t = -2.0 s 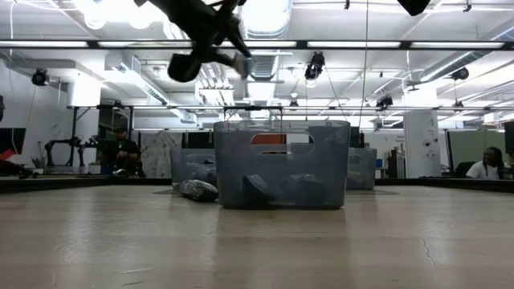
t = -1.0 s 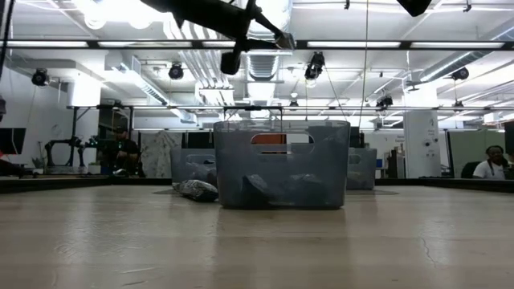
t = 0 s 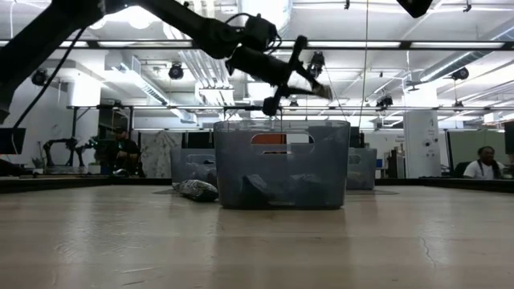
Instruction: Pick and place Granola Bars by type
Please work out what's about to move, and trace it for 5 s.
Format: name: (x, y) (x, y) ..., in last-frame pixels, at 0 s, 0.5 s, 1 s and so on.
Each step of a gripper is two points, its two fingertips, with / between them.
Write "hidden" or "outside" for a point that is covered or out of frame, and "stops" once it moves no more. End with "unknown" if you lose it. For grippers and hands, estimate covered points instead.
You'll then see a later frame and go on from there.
silver-green wrapped granola bar: (323, 92) (322, 109) (320, 127) (322, 128) (324, 123) hidden hidden hidden hidden hidden hidden
robot's left gripper: (316, 93)/(319, 87) (310, 117)/(313, 112) (312, 129)/(315, 124) (319, 121)/(322, 115) (322, 124)/(324, 118) (323, 129)/(326, 123) (319, 136)/(325, 124) (316, 140)/(324, 126) (315, 136)/(322, 123) (332, 81)/(333, 78) (310, 28)/(310, 28)

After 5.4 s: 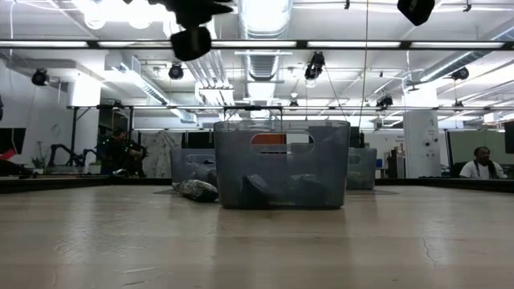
robot's left gripper: (230, 14)/(230, 9) (223, 18)/(223, 12) outside outside outside (205, 30)/(188, 10) (196, 71)/(175, 65) (190, 115)/(166, 112) (197, 137)/(172, 137) (194, 134)/(178, 134) (185, 96)/(185, 96)
robot's right gripper: outside outside outside (376, 0)/(376, 0) (368, 15)/(368, 15) (368, 16)/(368, 16) (366, 16)/(366, 16) (364, 17)/(364, 17) (364, 17)/(364, 17) (376, 25)/(376, 25) (415, 26)/(415, 26)

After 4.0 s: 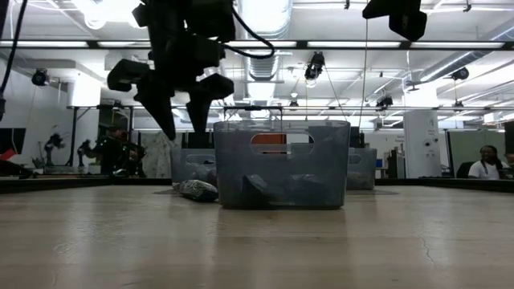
robot's left gripper: (197, 137)/(172, 137) (194, 134)/(178, 134) (185, 96)/(185, 96) (182, 33)/(182, 33) (183, 37)/(183, 37) (182, 39)/(182, 39) stops
robot's right gripper: (364, 17)/(364, 17) (376, 25)/(376, 25) (415, 26)/(415, 26) outside outside outside outside outside outside outside outside

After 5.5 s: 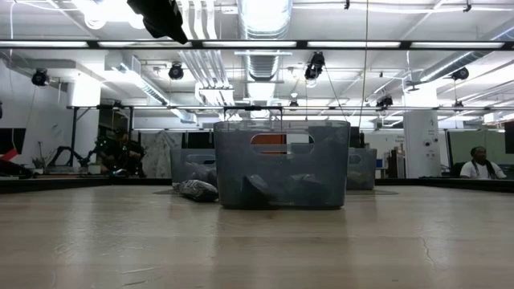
orange-brown wrapped granola bar: hidden hidden hidden hidden hidden hidden hidden (483, 88) (423, 65) (368, 59) (317, 59)
robot's right gripper: outside outside outside outside outside outside outside (507, 103)/(510, 107) (402, 69)/(405, 73) (354, 52)/(356, 55) (306, 58)/(308, 61)

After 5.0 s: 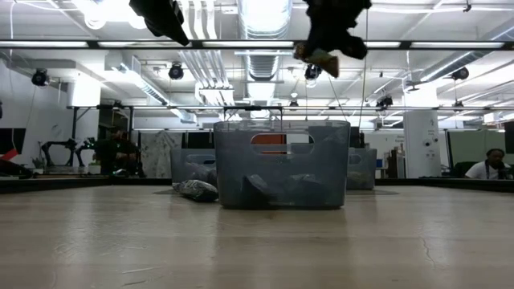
orange-brown wrapped granola bar: (317, 59) (289, 63) (262, 66) (239, 79) (226, 107) (222, 132) (222, 139) (222, 140) (222, 141) (213, 158) (208, 167)
robot's left gripper: (185, 44)/(185, 44) (182, 33)/(182, 33) (170, 16)/(170, 16) (154, 17)/(154, 17) stops
robot's right gripper: (306, 58)/(308, 61) (278, 61)/(281, 64) (251, 52)/(253, 55) (233, 74)/(235, 77) (219, 98)/(222, 101) (216, 125)/(219, 128) (215, 132)/(218, 134) (215, 131)/(217, 134) (215, 133)/(218, 136) (209, 129)/(222, 141) (208, 127)/(223, 142)

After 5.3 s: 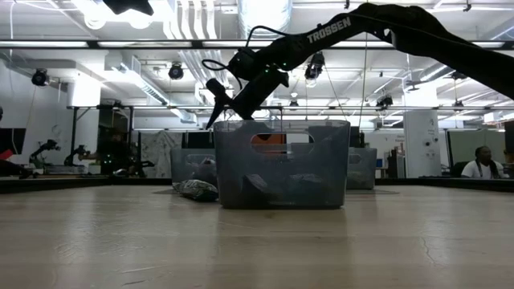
robot's left gripper: (153, 15)/(153, 15) (153, 15)/(153, 15) (153, 15)/(153, 15) (153, 15)/(153, 15) (153, 14)/(153, 14) (152, 13)/(152, 13) (153, 8)/(153, 8) outside outside outside (205, 27)/(190, 16)
robot's right gripper: (208, 128)/(222, 141) (212, 132)/(217, 137) (214, 129)/(214, 129) (216, 89)/(216, 89) (229, 25)/(229, 25) outside outside outside outside stops

